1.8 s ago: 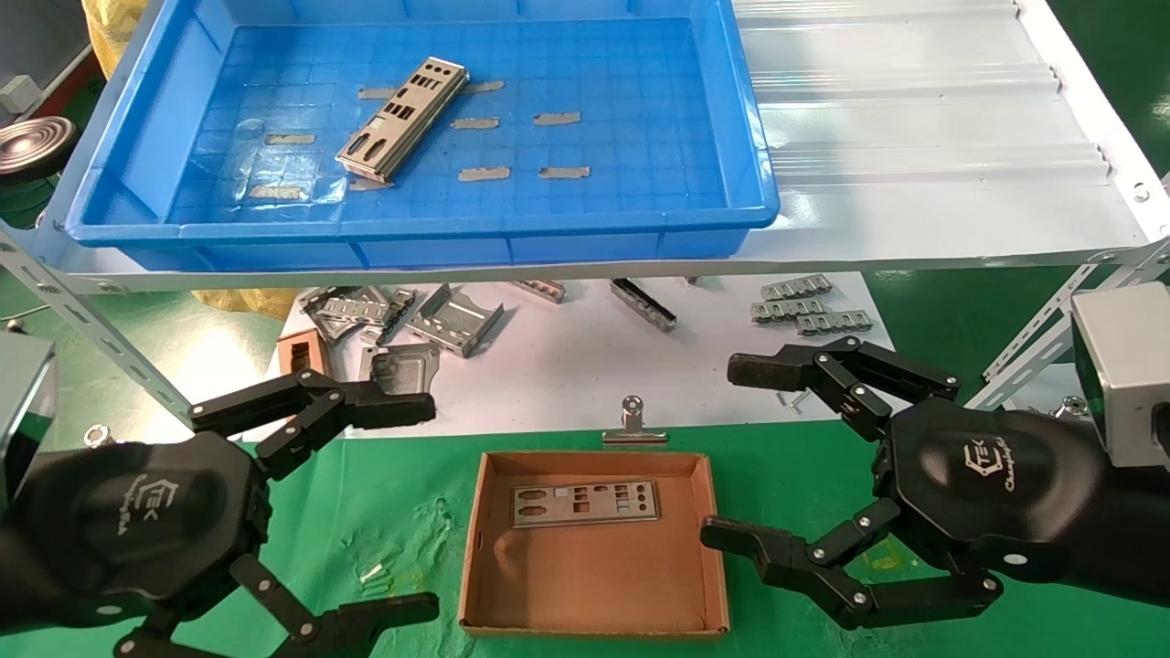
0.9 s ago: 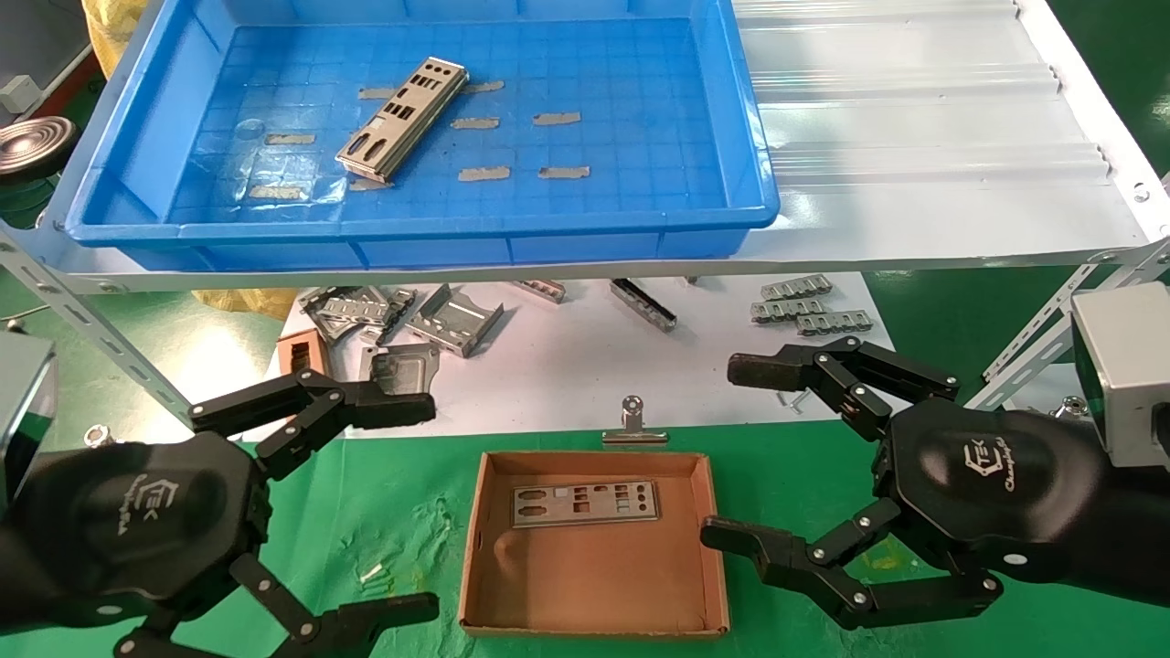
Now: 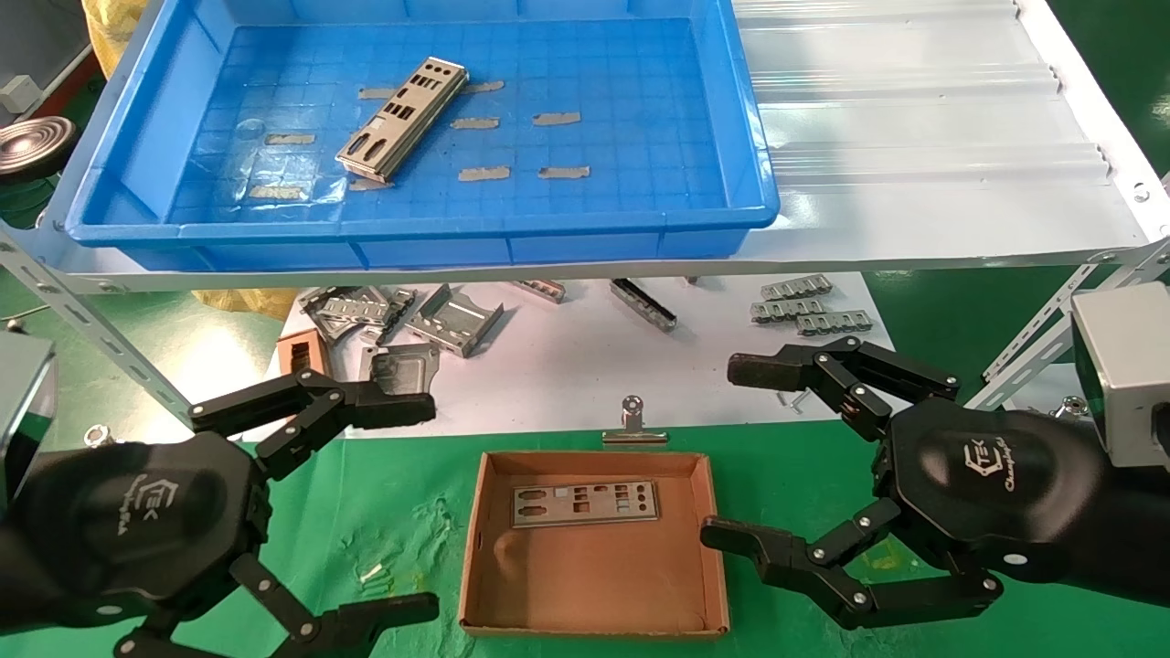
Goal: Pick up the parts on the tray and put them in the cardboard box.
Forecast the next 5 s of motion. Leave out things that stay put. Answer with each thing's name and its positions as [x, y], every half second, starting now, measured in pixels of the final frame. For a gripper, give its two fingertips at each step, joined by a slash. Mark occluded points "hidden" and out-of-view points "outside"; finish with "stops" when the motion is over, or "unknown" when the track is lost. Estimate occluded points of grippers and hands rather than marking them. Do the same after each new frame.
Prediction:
robot's left gripper: [410, 589]/[410, 429] [410, 589]/[410, 429] [410, 589]/[410, 429] [410, 588]/[410, 429] [440, 393]/[417, 270] [471, 90]/[416, 36] [465, 83]/[405, 50] [444, 96]/[383, 71] [435, 93]/[375, 69] [448, 95]/[392, 68] [452, 103]/[393, 75]
robot's right gripper: [772, 521]/[784, 391] [769, 516]/[780, 393] [757, 494]/[766, 405] [748, 462]/[752, 428] [748, 449]/[749, 440] [748, 448]/[749, 441] [748, 448]/[749, 441] [748, 452]/[750, 437] [750, 476]/[757, 418] [763, 507]/[774, 398] [772, 520]/[783, 391]

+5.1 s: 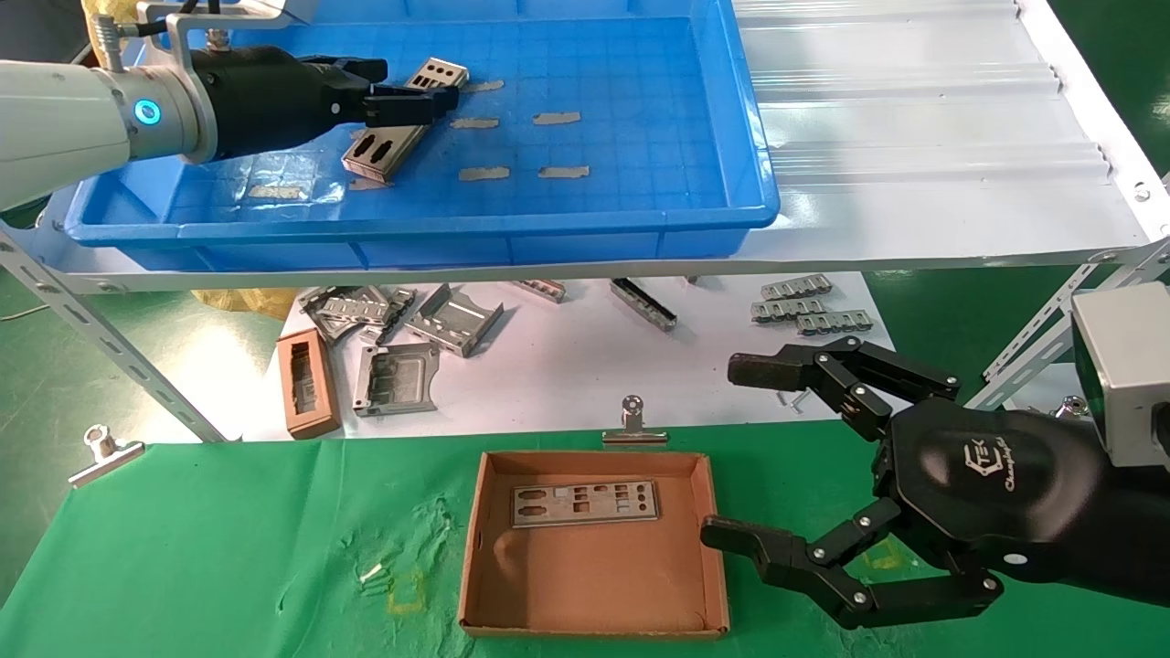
metal I/O shield plate: [406, 117] [406, 115] [401, 100] [397, 84] [415, 71] [444, 126] [500, 324] [557, 491] [574, 508] [586, 513] [590, 515]
robot's left gripper: [450, 102]/[393, 74] [448, 97]/[407, 77] [443, 80]/[419, 68] [440, 60]/[418, 48] [466, 42]/[445, 29] [501, 113]/[486, 92] [527, 305]/[521, 272] [593, 498]/[591, 463] [622, 532]/[621, 502] [626, 527]/[626, 492] [643, 529]/[634, 462]

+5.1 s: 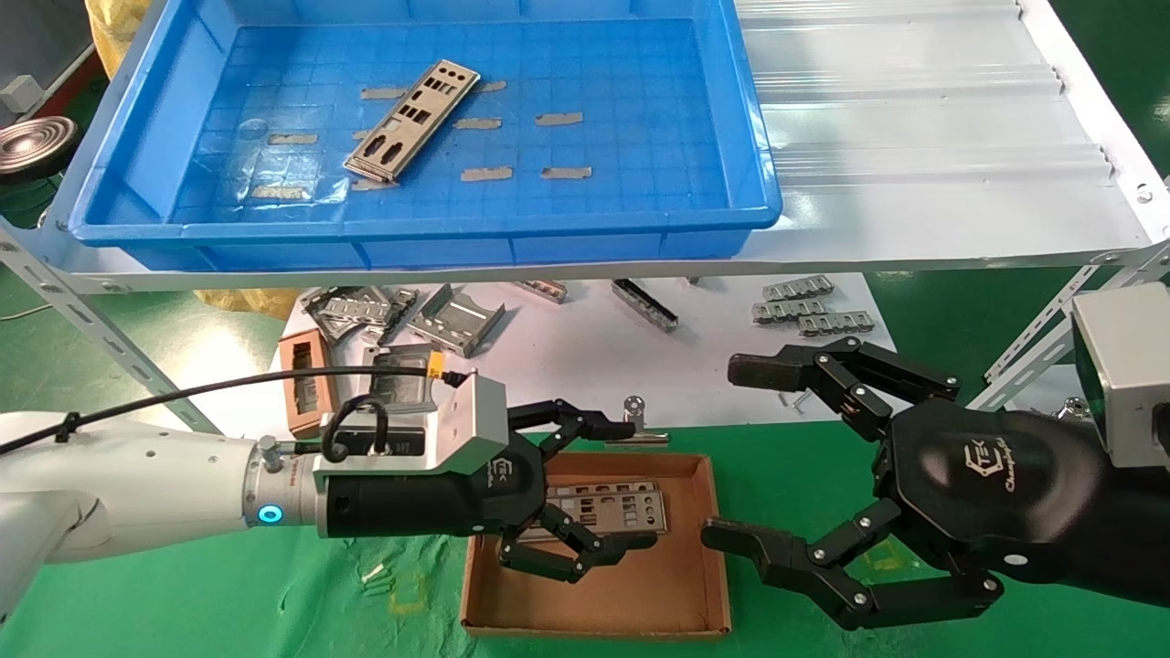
robot's left gripper: [643, 529]/[631, 455] [628, 528]/[612, 435] [585, 506]/[566, 408] [528, 500]/[510, 391] [465, 526]/[453, 397] [410, 590]/[410, 430] [407, 595]/[407, 433] [410, 590]/[410, 430] stops

